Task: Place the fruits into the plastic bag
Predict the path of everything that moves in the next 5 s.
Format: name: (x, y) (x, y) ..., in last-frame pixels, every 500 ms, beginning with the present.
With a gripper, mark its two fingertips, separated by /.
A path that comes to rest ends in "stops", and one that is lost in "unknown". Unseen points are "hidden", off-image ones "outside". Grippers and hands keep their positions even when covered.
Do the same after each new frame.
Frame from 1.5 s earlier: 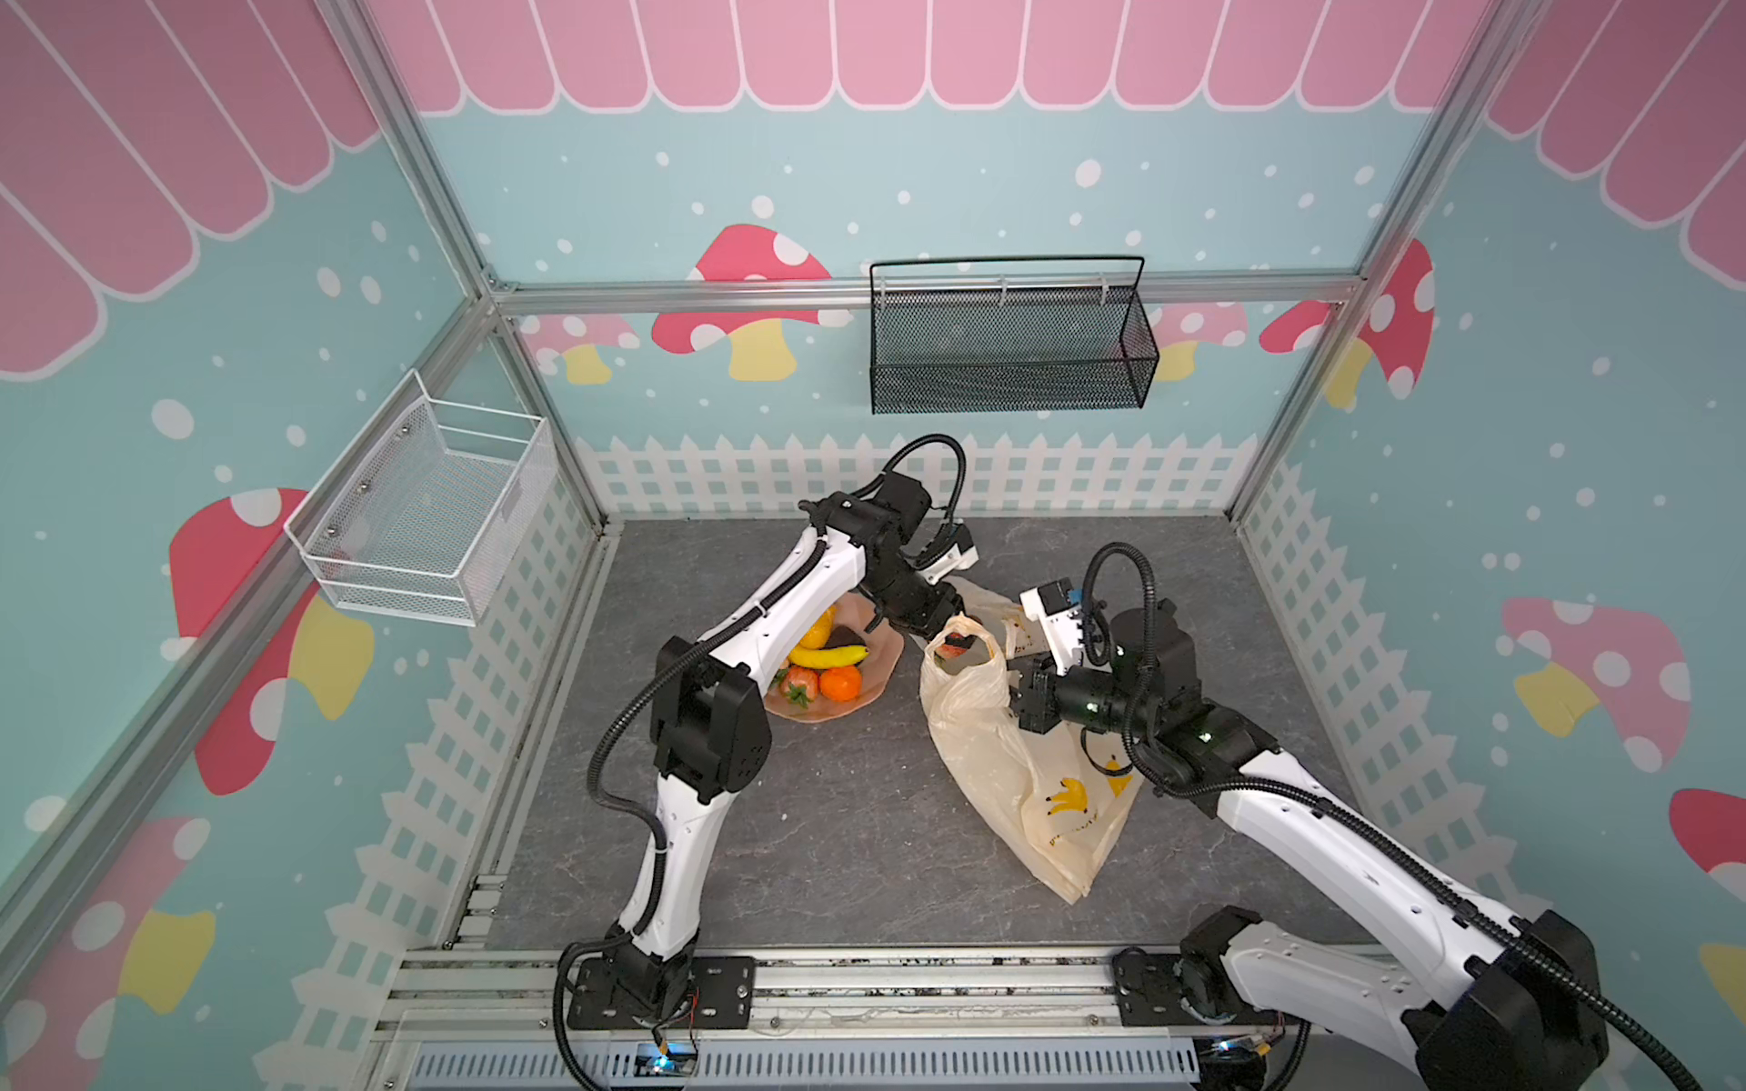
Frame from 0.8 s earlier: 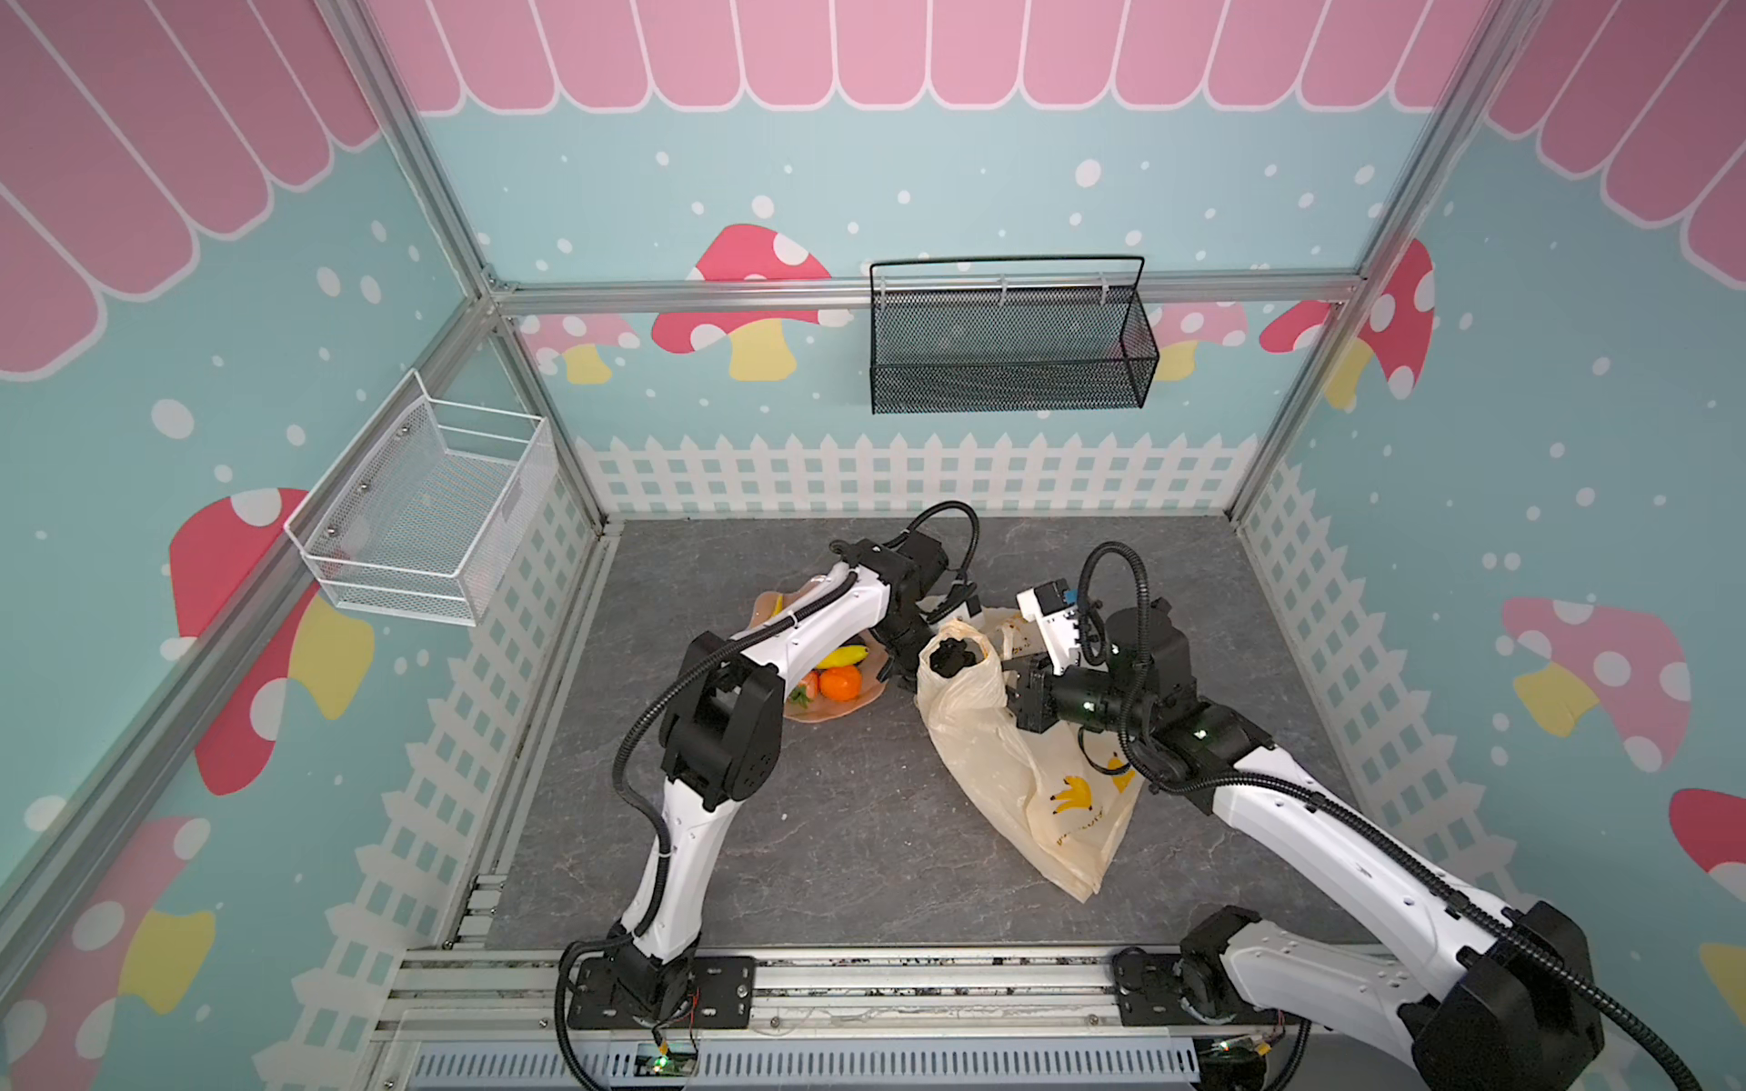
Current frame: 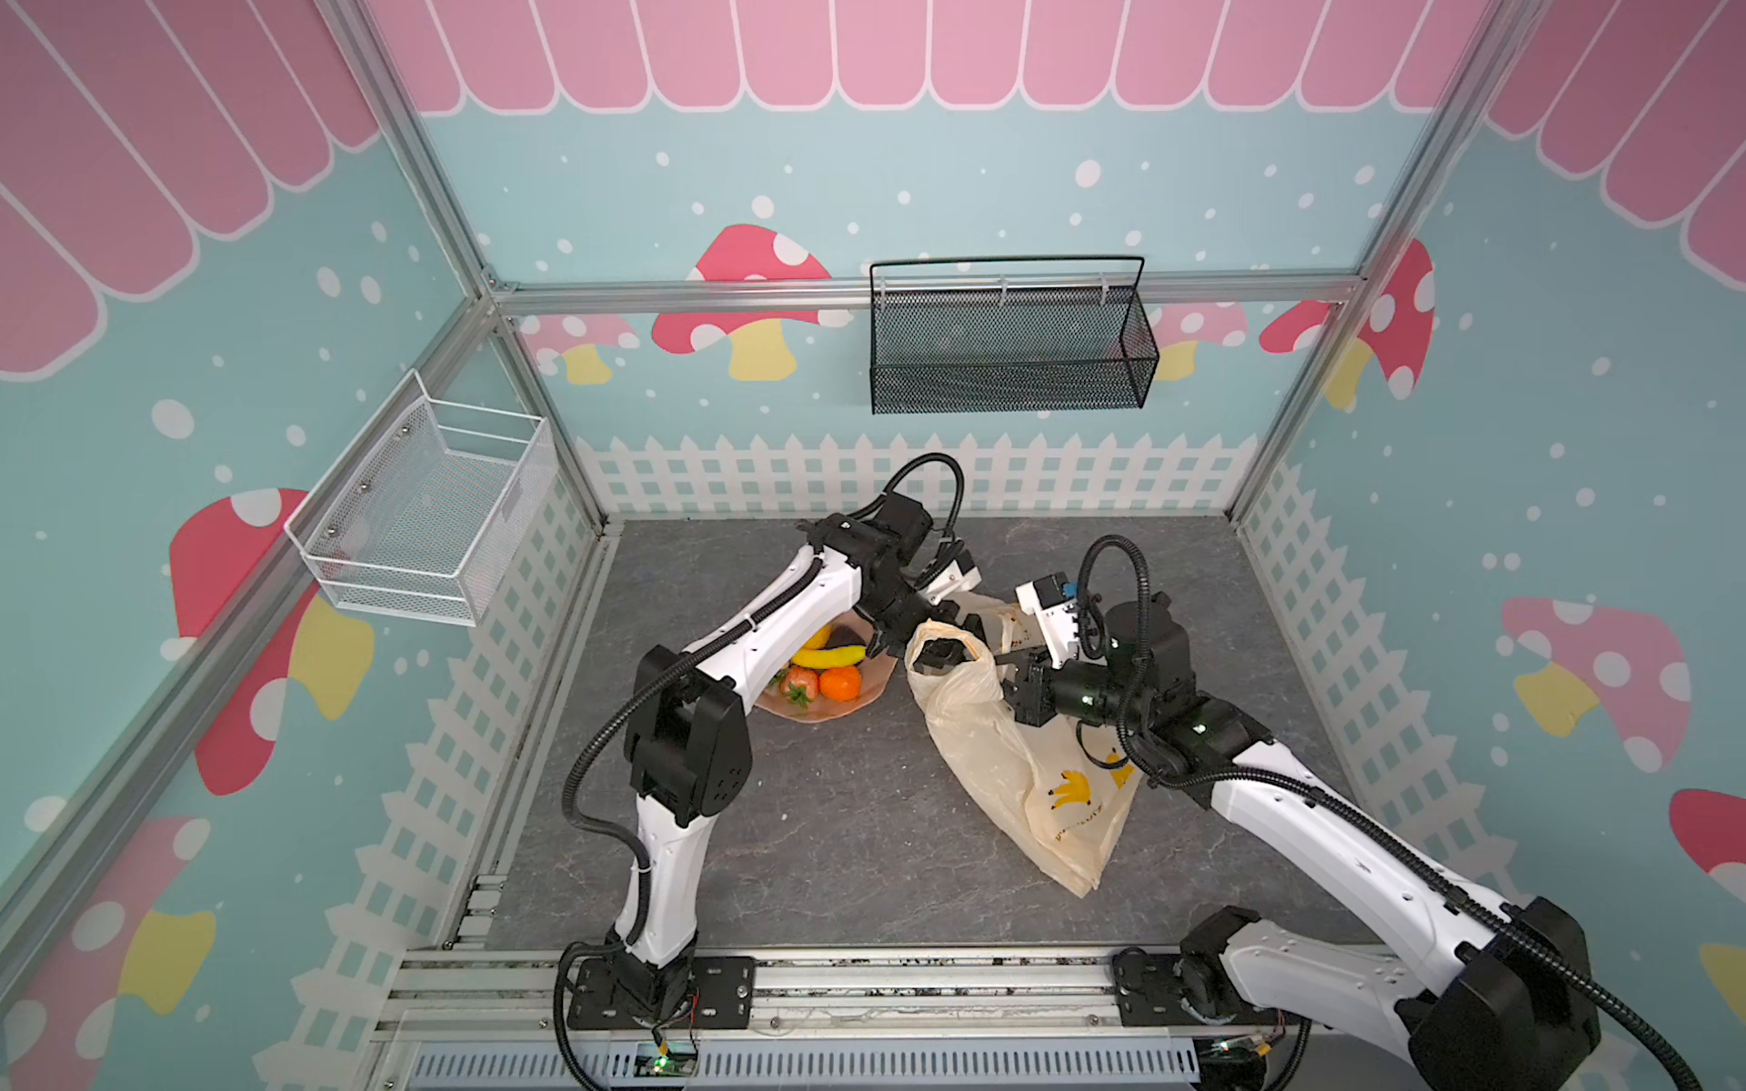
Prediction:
robot's left gripper: (944, 664)/(989, 670) (887, 614)/(934, 610) (826, 618)/(879, 614) (833, 632)/(885, 632) (832, 639)/(875, 663) (822, 638)/(859, 661) (827, 646)/(860, 668) stops

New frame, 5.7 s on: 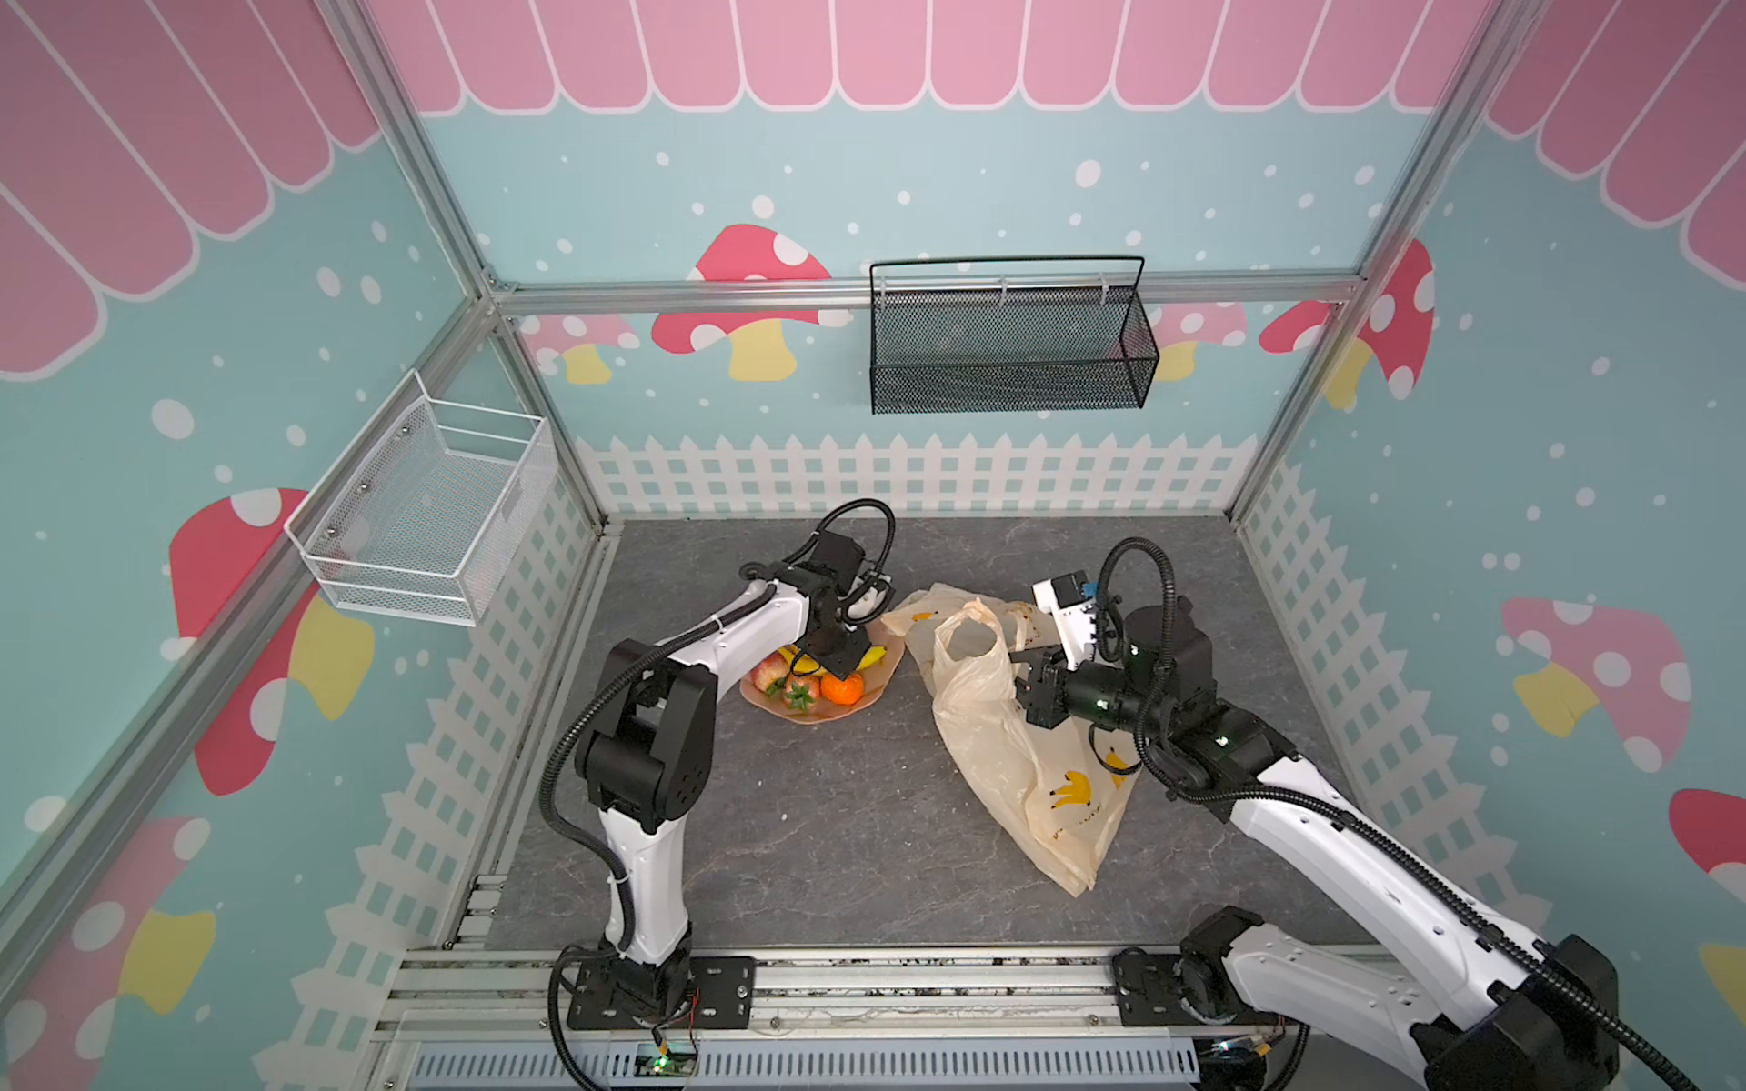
yellow banana: (835, 660) (828, 662) (821, 664) (815, 666) (809, 667) (803, 668) (799, 657) (794, 633) (824, 581) (881, 581) (927, 592)
robot's left gripper: (828, 645)/(855, 665) (829, 654)/(856, 674) (833, 661)/(855, 677) (837, 662)/(852, 673) (848, 664)/(858, 672) (846, 651)/(856, 659) (847, 630)/(856, 637) (823, 596)/(832, 601) (839, 552)/(847, 556) (878, 562)/(883, 563) (921, 575)/(926, 576)

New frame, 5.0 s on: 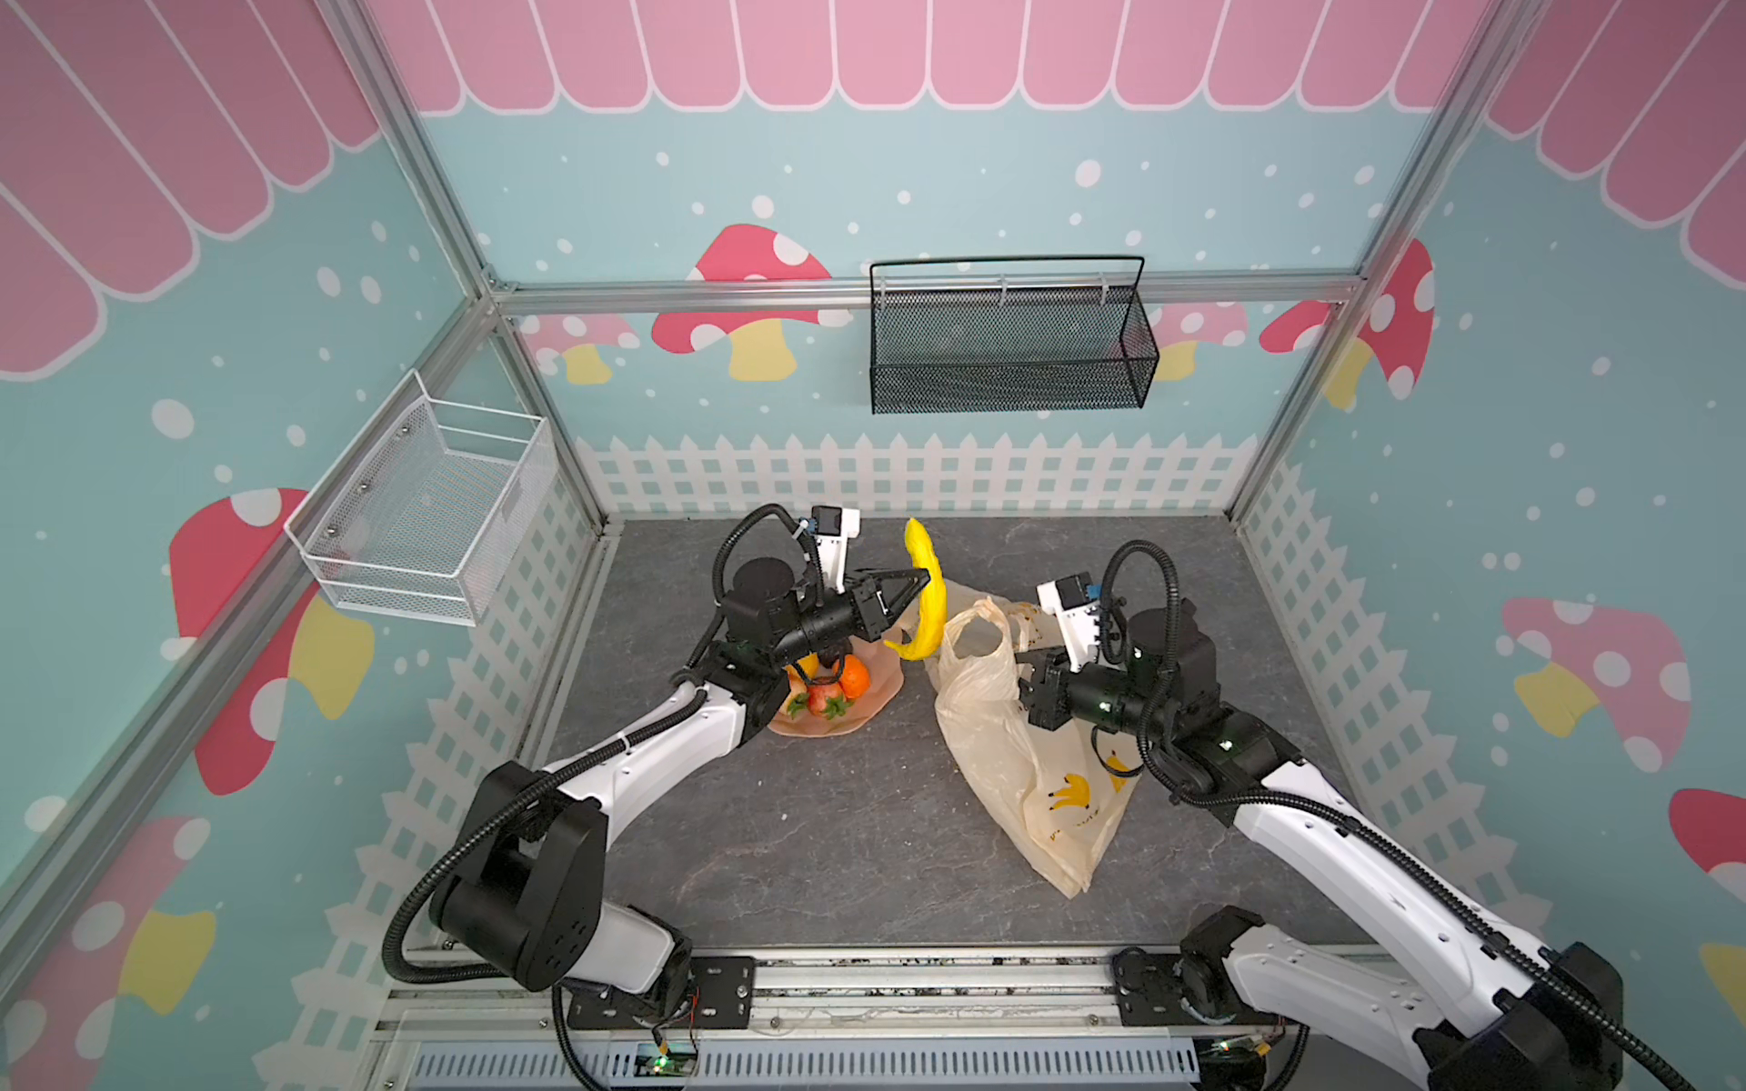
yellow banana: (927, 592) (939, 612) (963, 632) (951, 673) (936, 695) hidden hidden hidden hidden hidden hidden
robot's left gripper: (921, 575)/(926, 576) (943, 597)/(948, 597) (970, 613)/(975, 614) (973, 661)/(978, 663) (980, 681)/(984, 685) (1010, 681)/(1013, 684) (1014, 695)/(1035, 706) (963, 640)/(995, 647) (907, 601)/(944, 603) (778, 610)/(825, 598) (749, 646)/(802, 636)

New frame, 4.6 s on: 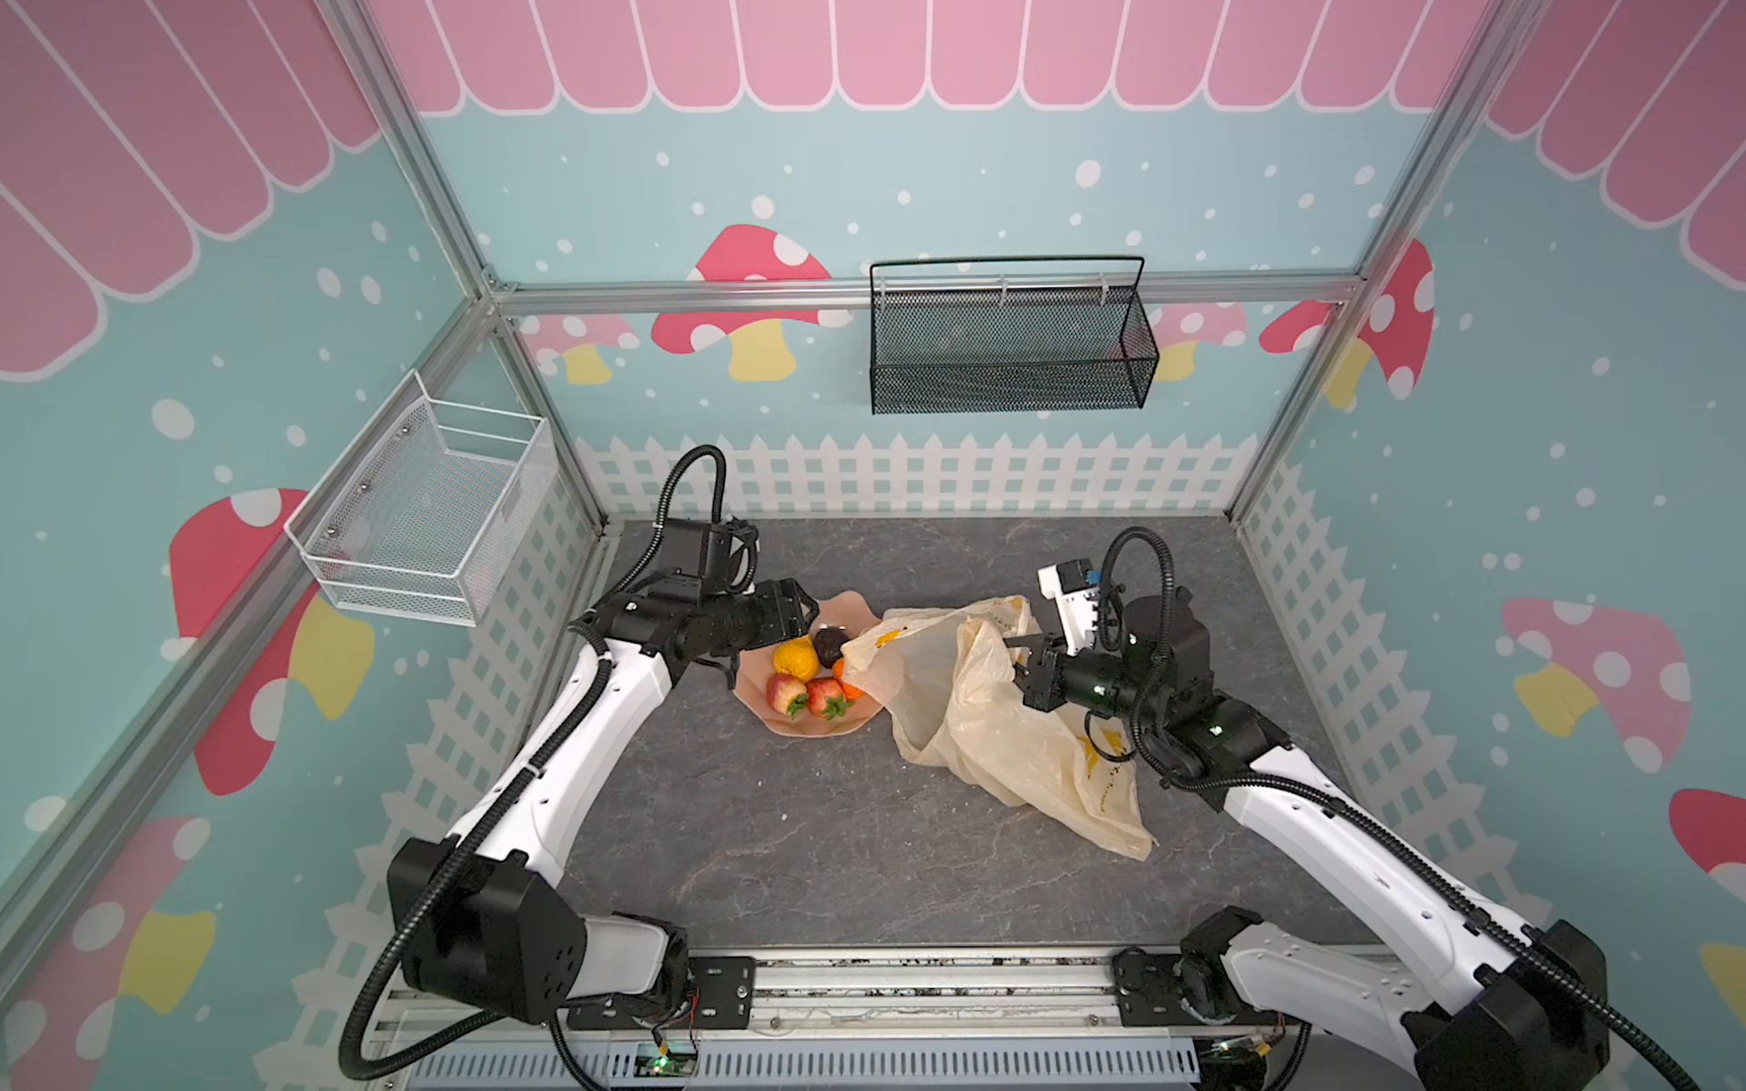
yellow mango: (794, 657) (794, 657) (794, 657) (794, 658) (797, 660) (795, 648) (791, 598) (811, 552) (886, 588) (923, 639) (938, 685)
robot's left gripper: (768, 623)/(815, 610) (743, 642)/(800, 633) (750, 652)/(813, 654) (764, 655)/(824, 658) (768, 663)/(820, 664) (773, 660)/(815, 661) (764, 598)/(806, 597) (776, 566)/(817, 567) (871, 592)/(907, 609) (900, 640)/(932, 659) (919, 687)/(949, 702)

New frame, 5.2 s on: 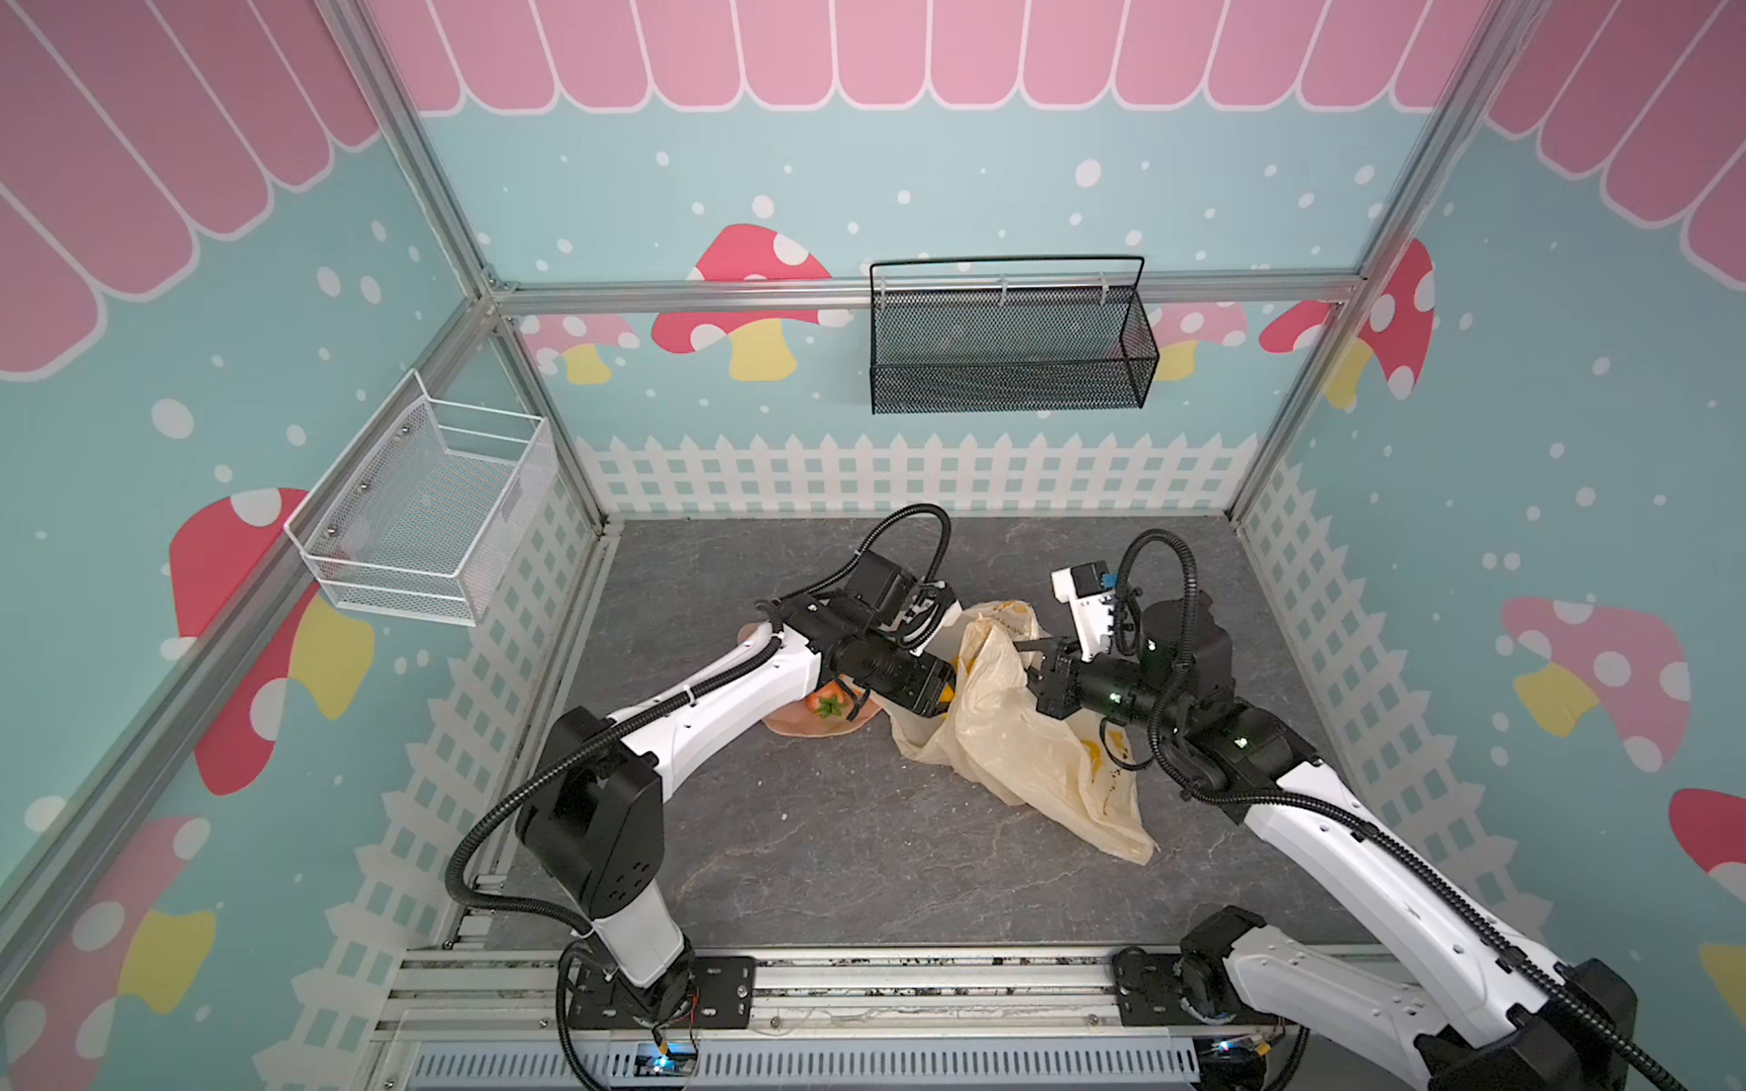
robot's left gripper: (932, 688)/(961, 702) (955, 716)/(983, 730) (963, 738)/(990, 751) (959, 733)/(999, 753) (929, 660)/(969, 672) (882, 654)/(923, 661) (784, 633)/(829, 623) (752, 649)/(804, 651) (772, 659)/(818, 672) stops

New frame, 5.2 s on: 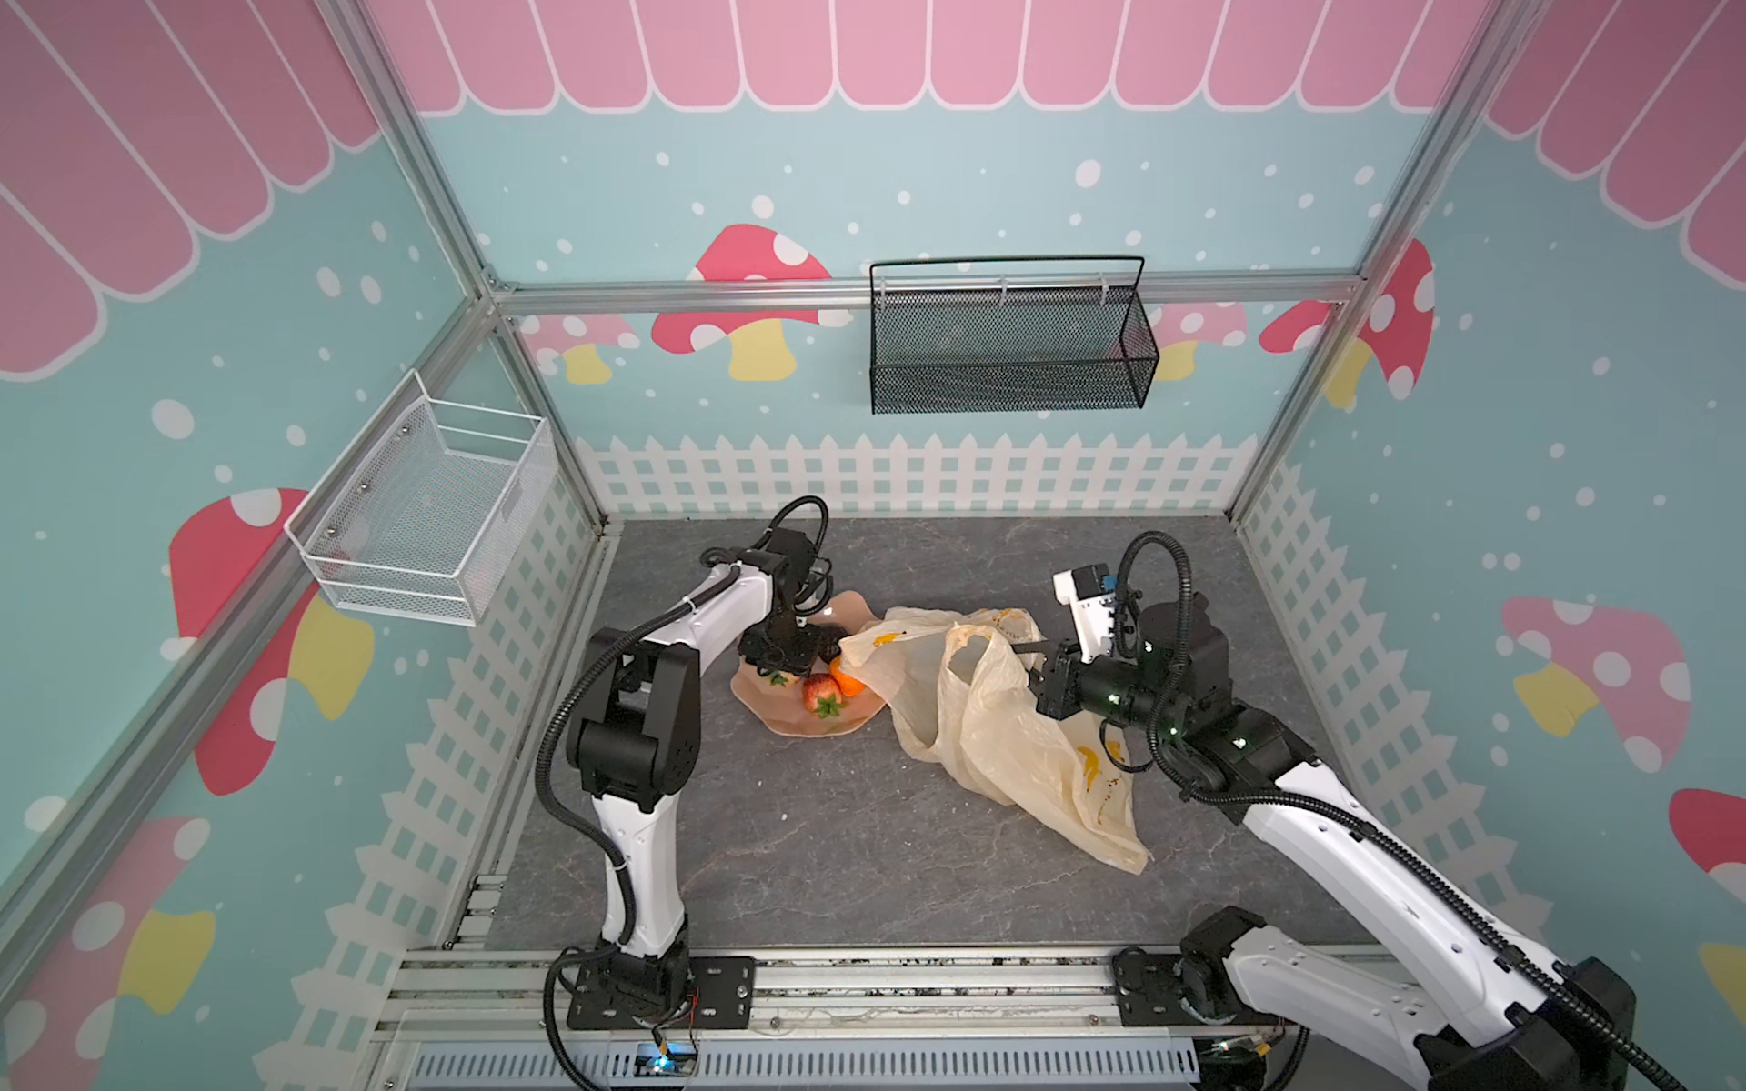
red strawberry: (788, 666) (794, 611) (824, 622) (871, 675) (906, 712) (927, 715) hidden hidden hidden (947, 742) (947, 742)
robot's left gripper: (777, 667)/(804, 673) (771, 595)/(799, 599) (806, 627)/(829, 637) (856, 680)/(875, 697) (883, 710)/(901, 727) (915, 708)/(932, 726) (952, 722)/(970, 742) (955, 724)/(986, 757) (921, 674)/(957, 698) (846, 629)/(886, 637) (756, 629)/(814, 615)

